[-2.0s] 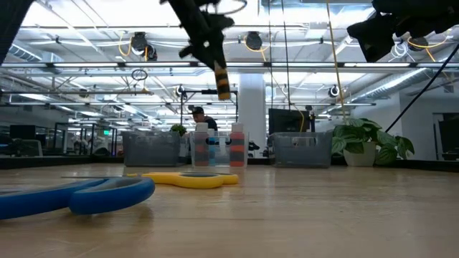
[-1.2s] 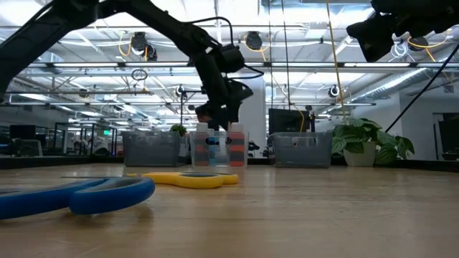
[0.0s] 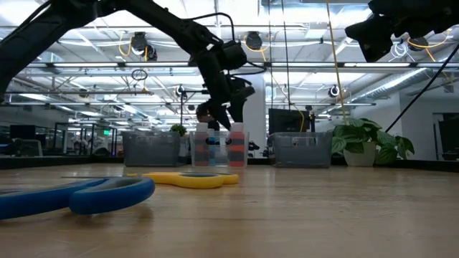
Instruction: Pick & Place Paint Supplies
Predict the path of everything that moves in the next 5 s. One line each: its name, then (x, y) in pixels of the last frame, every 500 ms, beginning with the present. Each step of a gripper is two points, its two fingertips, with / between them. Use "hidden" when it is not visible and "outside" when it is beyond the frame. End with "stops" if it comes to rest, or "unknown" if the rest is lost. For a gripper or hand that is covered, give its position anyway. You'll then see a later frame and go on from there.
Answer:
robot's left gripper: (230, 129)/(241, 127) (207, 87)/(217, 83) (181, 7)/outside (183, 4)/outside (216, 97)/(215, 97) (220, 150)/(210, 156) (220, 160)/(208, 166) (210, 174)/(200, 180) (205, 209)/(200, 214) (218, 114)/(217, 114) (214, 143)/(215, 144)

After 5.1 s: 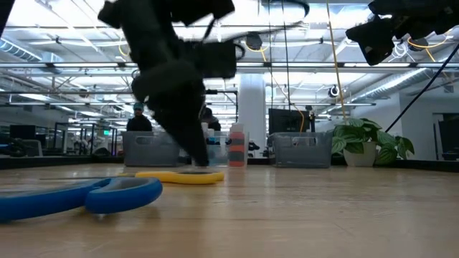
yellow scissors: (162, 177) (164, 177) (164, 177) (153, 175) (148, 175) (148, 175) (147, 175) (145, 175) (147, 175) (150, 175) (158, 175)
blue scissors: (85, 196) (80, 197) (76, 199) (77, 199) (76, 200) (76, 200) (77, 200) (79, 200) (80, 200) (75, 199) (68, 198)
robot's left gripper: (210, 159)/(210, 163) (200, 200)/(198, 208) (198, 202)/(197, 206) (207, 149)/(207, 149) (160, 158)/(160, 158) (123, 160)/(122, 165) (92, 166)/(86, 176) (91, 196)/(86, 204) (89, 198)/(88, 199) (97, 197)/(97, 197) (134, 190)/(134, 190)
robot's right gripper: (362, 22)/(344, 43) (362, 22)/(343, 43) (362, 22)/(343, 43) (362, 22)/(343, 43) (362, 22)/(343, 43) (362, 21)/(344, 43) (363, 21)/(344, 43) (362, 21)/(344, 43) (362, 21)/(344, 43) (328, 43)/(314, 64) (248, 143)/(246, 152)

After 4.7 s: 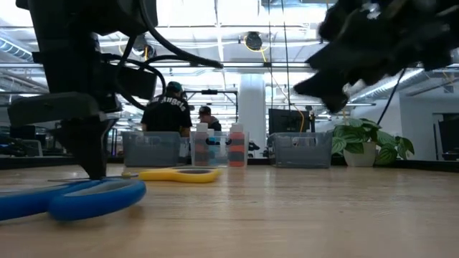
yellow scissors: (153, 176) (162, 174) (171, 172) (176, 172) (176, 173) (176, 175) (186, 173) (188, 174) (189, 173) stops
blue scissors: (71, 199) (66, 197) (61, 195) (57, 194) (57, 192) (57, 191) (57, 193) stops
robot's left gripper: (108, 195)/(108, 195) (141, 191)/(141, 191) (142, 196)/(142, 196) (145, 198)/(145, 198) (145, 199)/(145, 199) (138, 159)/(137, 159) (107, 200)/(106, 201) (110, 201)/(110, 202) (109, 202)/(109, 203) (114, 204)/(114, 205) (111, 208)/(111, 208)
robot's right gripper: (298, 80)/(288, 100) (237, 178)/(244, 186) (229, 169)/(237, 182) (233, 171)/(230, 170) (243, 178)/(232, 161) (236, 190)/(229, 174) (234, 189)/(227, 173) (247, 206)/(238, 186) (275, 227)/(259, 203) (280, 223)/(267, 201) (275, 223)/(266, 209)

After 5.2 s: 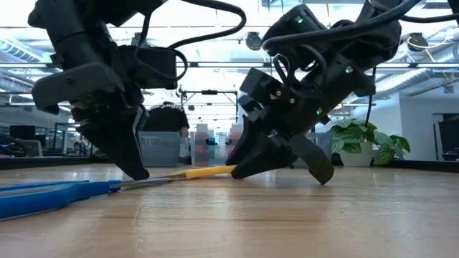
yellow scissors: (194, 173) (196, 173) (199, 174) (209, 176) (210, 172) (229, 156) (204, 92) (198, 89) (196, 88) (201, 79) (172, 75)
blue scissors: (60, 194) (60, 194) (62, 194) (69, 195) (76, 196) stops
robot's left gripper: (113, 208)/(112, 209) (114, 209)/(113, 209) (117, 212)/(116, 212) (123, 227)/(123, 228) (125, 227)/(125, 227) (147, 106)/(146, 106) (158, 43)/(158, 41) (194, 74)/(201, 51) (202, 104)/(209, 84) (204, 86)/(205, 84) (177, 80)/(178, 79)
robot's right gripper: (275, 227)/(268, 218) (278, 232)/(274, 226) (282, 239)/(272, 227) (301, 240)/(288, 229) (307, 242)/(305, 240) (271, 182)/(270, 181) (231, 123)/(231, 123) (224, 105)/(223, 104) (224, 106)/(223, 104) (222, 103)/(222, 97) (223, 105)/(223, 95)

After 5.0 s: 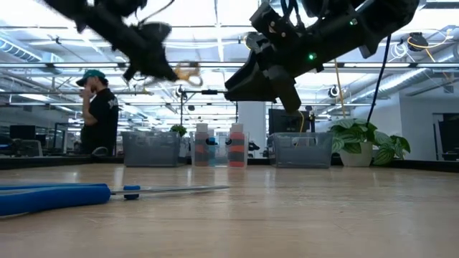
yellow scissors: (172, 75) (152, 109) (159, 127) (164, 125) (159, 136) (159, 145) (160, 148) (160, 151) stops
robot's left gripper: (177, 80)/(178, 79) (160, 113)/(162, 112) (165, 130)/(166, 129) (167, 125)/(169, 124) (160, 136)/(162, 136) (158, 139)/(164, 137) (157, 137)/(169, 132) (162, 139)/(172, 134) (171, 90)/(178, 83) (143, 93)/(146, 86) (142, 32)/(142, 29)
robot's right gripper: (223, 105)/(223, 95) (223, 105)/(223, 96) (223, 105)/(224, 97) (223, 105)/(224, 97) (223, 105)/(224, 97) (223, 105)/(224, 97) (223, 105)/(224, 97) (223, 106)/(224, 98) (223, 105)/(224, 98) (214, 72)/(212, 72) (111, 63)/(112, 65)

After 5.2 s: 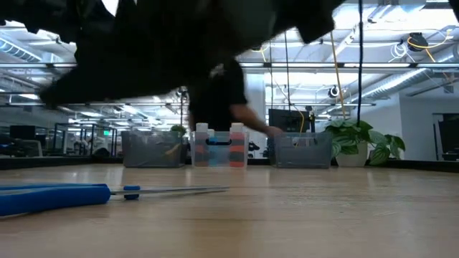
blue scissors: (77, 196) (85, 192) (152, 182) (170, 179) (172, 179) (175, 178) (175, 179) (173, 178) (173, 177) (172, 176) (169, 176)
robot's left gripper: (143, 36)/(143, 36) (146, 45)/(146, 43) (145, 47)/(146, 45) (145, 52)/(145, 49) (152, 66)/(152, 64) (152, 66)/(153, 64) (152, 67)/(153, 64) (152, 66)/(153, 64) (127, 113)/(131, 103) (107, 176)/(118, 148) (113, 180)/(121, 152)
robot's right gripper: (48, 117)/(49, 117) (131, 203)/(131, 203) (187, 177)/(187, 177) (231, 162)/(231, 162) (243, 183)/(243, 183) (252, 194)/(252, 194) (250, 188)/(250, 188) (264, 203)/(264, 203) (267, 207)/(267, 207) stops

